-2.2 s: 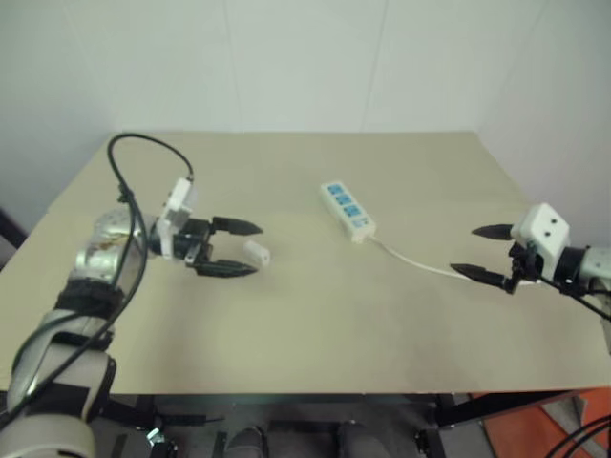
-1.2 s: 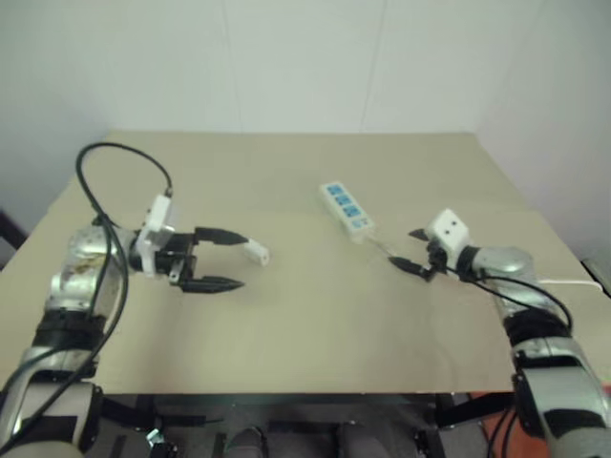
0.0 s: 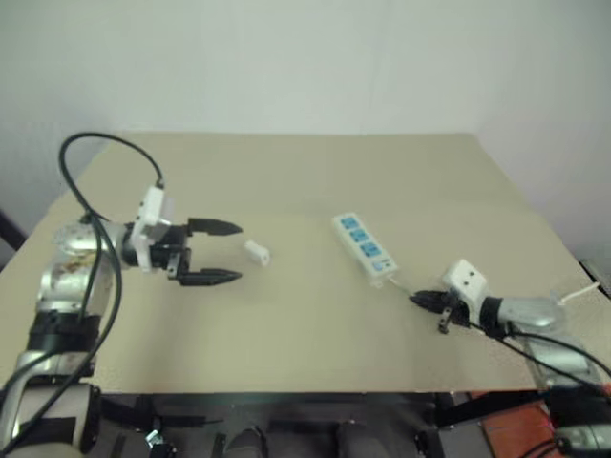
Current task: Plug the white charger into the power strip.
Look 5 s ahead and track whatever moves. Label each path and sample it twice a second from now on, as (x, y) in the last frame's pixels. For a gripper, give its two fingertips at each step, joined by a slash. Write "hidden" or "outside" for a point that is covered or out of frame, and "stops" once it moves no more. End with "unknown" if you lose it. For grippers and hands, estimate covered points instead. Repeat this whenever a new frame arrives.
white power strip with blue sockets: (365, 249) (365, 249) (365, 249) (364, 249) (361, 250) (363, 260) (368, 288) (345, 311) (322, 309) (315, 306) (315, 306)
left gripper: (244, 230)/(243, 275) (254, 228)/(251, 272) (258, 230)/(254, 273) (254, 234)/(251, 277) (251, 234)/(248, 278) (263, 230)/(256, 274) (285, 225)/(271, 265) (271, 228)/(258, 261) (267, 235)/(250, 262) (266, 241)/(249, 268) (265, 244)/(248, 271)
right gripper: (412, 294)/(409, 298) (415, 271)/(389, 285) (407, 259)/(374, 269) (395, 262)/(363, 272) (391, 262)/(360, 272) (394, 267)/(366, 282) (405, 287)/(384, 313) (382, 301)/(371, 336) (359, 298)/(350, 333) (351, 297)/(341, 332) (351, 297)/(340, 331)

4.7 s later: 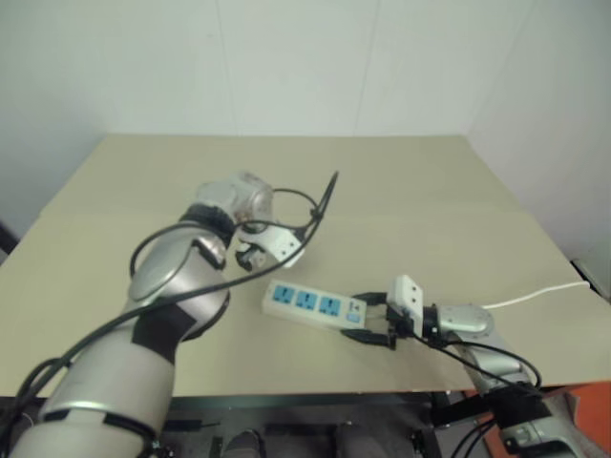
white power strip with blue sockets: (315, 306) (315, 306) (315, 306) (312, 299) (304, 294) (302, 295) (299, 296) stops
white charger: (257, 253) (257, 253) (260, 254) (286, 226) (307, 218) (310, 248) (312, 277) (312, 283) (314, 287) (314, 290) (314, 294)
left gripper: (265, 242)/(249, 270) (264, 244)/(247, 272) (265, 248)/(255, 266) (293, 220)/(288, 237) (317, 206)/(317, 222) (317, 233)/(319, 249) (317, 261)/(320, 275) (318, 266)/(322, 281) (319, 271)/(323, 286) (321, 275)/(324, 289) (320, 280)/(323, 295)
right gripper: (350, 297)/(340, 331) (351, 297)/(341, 331) (351, 296)/(339, 330) (346, 287)/(337, 322) (339, 281)/(331, 315) (336, 281)/(329, 314) (334, 281)/(327, 314) (333, 281)/(327, 314) stops

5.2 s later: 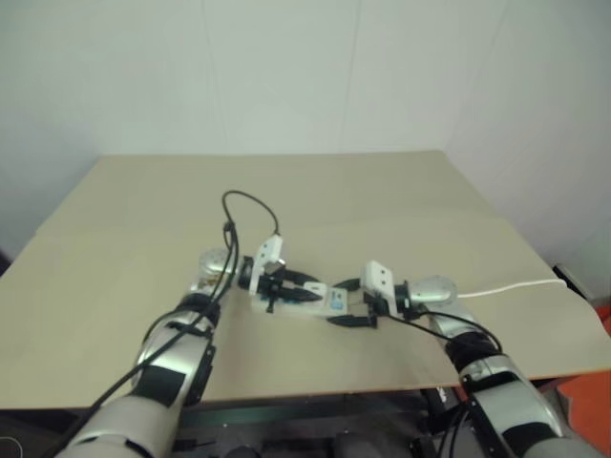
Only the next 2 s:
white power strip with blue sockets: (299, 302) (299, 302) (305, 299) (312, 296) (319, 293)
white charger: (314, 296) (314, 296) (320, 293) (328, 290) (335, 287)
left gripper: (320, 281)/(323, 298) (315, 283)/(316, 317) (283, 277)/(283, 313) (243, 269)/(245, 306) (202, 260)/(206, 300)
right gripper: (332, 286)/(326, 320) (332, 287)/(326, 321) (373, 282)/(367, 318) (425, 276)/(419, 316) (476, 270)/(472, 314)

